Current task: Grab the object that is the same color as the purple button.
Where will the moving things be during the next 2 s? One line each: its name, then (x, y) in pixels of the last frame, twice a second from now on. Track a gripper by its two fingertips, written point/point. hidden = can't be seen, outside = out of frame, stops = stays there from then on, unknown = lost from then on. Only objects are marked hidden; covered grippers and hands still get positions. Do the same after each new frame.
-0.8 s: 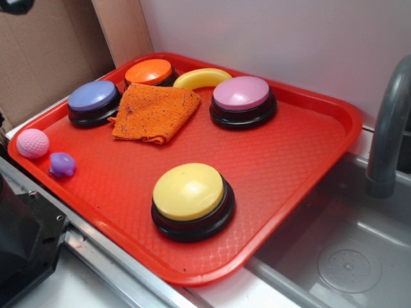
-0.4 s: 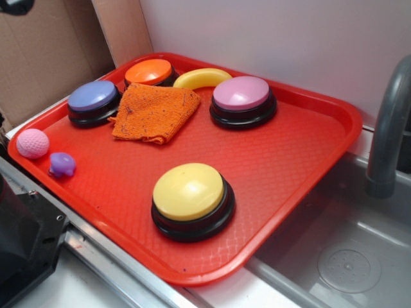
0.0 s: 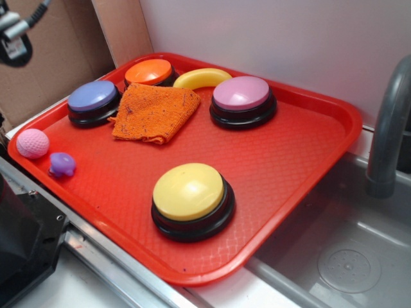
robot's right gripper: outside/(20, 60) outside/(37, 127) (37, 145)/(76, 159) (47, 160)/(85, 172) (51, 159)/(78, 168)

